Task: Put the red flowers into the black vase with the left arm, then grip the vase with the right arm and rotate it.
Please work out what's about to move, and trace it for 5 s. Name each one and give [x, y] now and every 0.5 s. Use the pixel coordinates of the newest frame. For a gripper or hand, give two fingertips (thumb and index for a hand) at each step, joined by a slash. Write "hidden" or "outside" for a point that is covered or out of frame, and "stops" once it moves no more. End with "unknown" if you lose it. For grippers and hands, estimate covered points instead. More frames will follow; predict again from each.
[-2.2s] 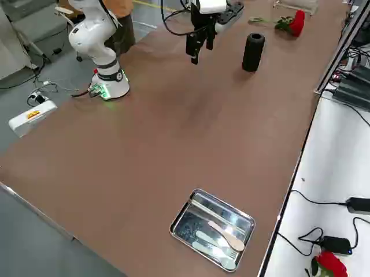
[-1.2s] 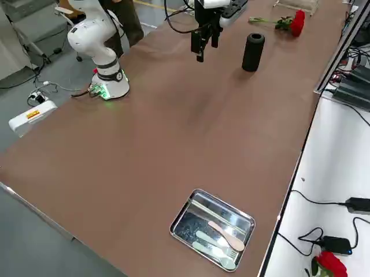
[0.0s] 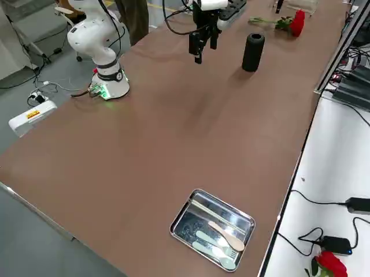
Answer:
red flower bouquet: [283, 23] [284, 23] [284, 22] [286, 18] [292, 9] [297, 0] [295, 0] [292, 0] [289, 0] [286, 0] [283, 0]
right gripper: [277, 13]/[284, 2] [275, 18]/[281, 8] [273, 23]/[277, 14] [271, 26]/[275, 18] outside outside outside outside outside outside outside

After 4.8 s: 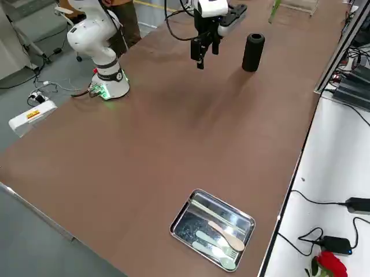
red flower bouquet: [284, 0] [280, 0] [276, 0] [272, 0] [269, 0] [267, 3] [265, 7] [263, 11] [263, 16] stops
left gripper: [201, 68]/[216, 54] [201, 60]/[216, 46] [202, 53]/[217, 39] [203, 48]/[217, 34] [204, 46]/[219, 32] [207, 45]/[221, 31] [209, 44]/[223, 31] stops
right gripper: outside outside [272, 1]/[271, 0] [271, 2]/[269, 0] [269, 5]/[268, 1] [266, 13]/[265, 9] [263, 21]/[262, 17] [261, 27]/[260, 23] [260, 29]/[260, 26] stops

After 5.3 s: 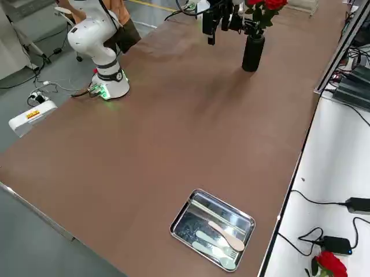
left gripper: [212, 44]/[225, 31] [212, 45]/[225, 31] [212, 45]/[225, 31] [212, 46]/[226, 32] [212, 46]/[226, 32] [212, 46]/[226, 32] [212, 47]/[226, 33] [213, 50]/[226, 37] [213, 52]/[227, 39] [216, 54]/[231, 41] [225, 57]/[240, 44]
right gripper: [260, 31]/[260, 27] [258, 34]/[259, 27] [256, 36]/[259, 27] [255, 37]/[259, 26] [254, 35]/[259, 24] [254, 33]/[259, 22] [253, 31]/[258, 21] outside outside outside outside
human hand on the left: outside outside outside outside outside outside [126, 17]/[127, 23] [133, 13]/[134, 19] [135, 11]/[136, 16] [133, 11]/[135, 16] [131, 11]/[133, 17]
human hand on the right: outside outside outside outside outside outside [122, 11]/[124, 17] [130, 6]/[131, 12] stops

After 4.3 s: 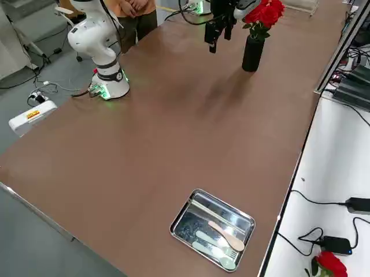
left gripper: [213, 53]/[227, 39] [222, 55]/[237, 42] [231, 58]/[246, 46] [242, 61]/[255, 48] [246, 64]/[258, 51] [245, 63]/[258, 50] [245, 60]/[258, 47] stops
human hand on the left: [134, 10]/[135, 16] [132, 11]/[133, 17] [130, 12]/[132, 18] [129, 14]/[131, 20] [126, 16]/[128, 22] [129, 14]/[130, 20] [135, 12]/[135, 17] [137, 10]/[137, 15] stops
human hand on the right: [131, 4]/[133, 10] [130, 4]/[132, 10] [128, 5]/[131, 11] [127, 7]/[130, 13] [123, 8]/[126, 15] [125, 6]/[129, 12] [132, 4]/[135, 10] [136, 4]/[138, 10] stops

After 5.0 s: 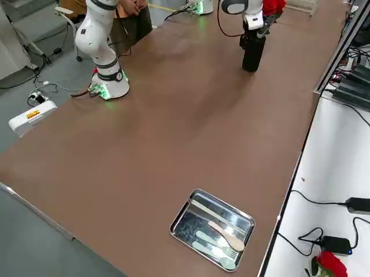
left gripper: [245, 57]/[258, 46] [246, 56]/[258, 45] [246, 55]/[257, 45] [247, 55]/[257, 45] [248, 55]/[257, 45] [248, 56]/[257, 47] [248, 55]/[257, 45] [248, 53]/[257, 44] [247, 51]/[257, 43] [246, 49]/[258, 42] [242, 46]/[255, 42]

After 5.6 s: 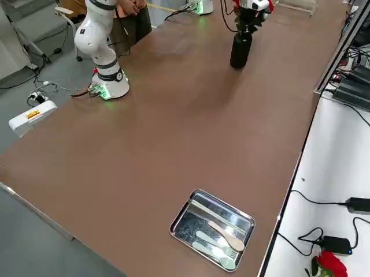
red flower bouquet: [250, 19] [246, 20] [244, 22] [245, 23] [245, 25] [246, 27] [247, 27] [248, 28] [249, 28] stops
black cylindrical vase: [241, 50] [244, 51] [246, 53] [246, 55] [246, 58] [246, 60] stops
left gripper: [236, 42]/[250, 42] [238, 40]/[253, 42] [239, 39]/[254, 44] [239, 41]/[255, 46] [239, 44]/[255, 48] [239, 45]/[256, 50] [238, 45]/[257, 50] [238, 45]/[259, 50] [238, 45]/[260, 51] stops

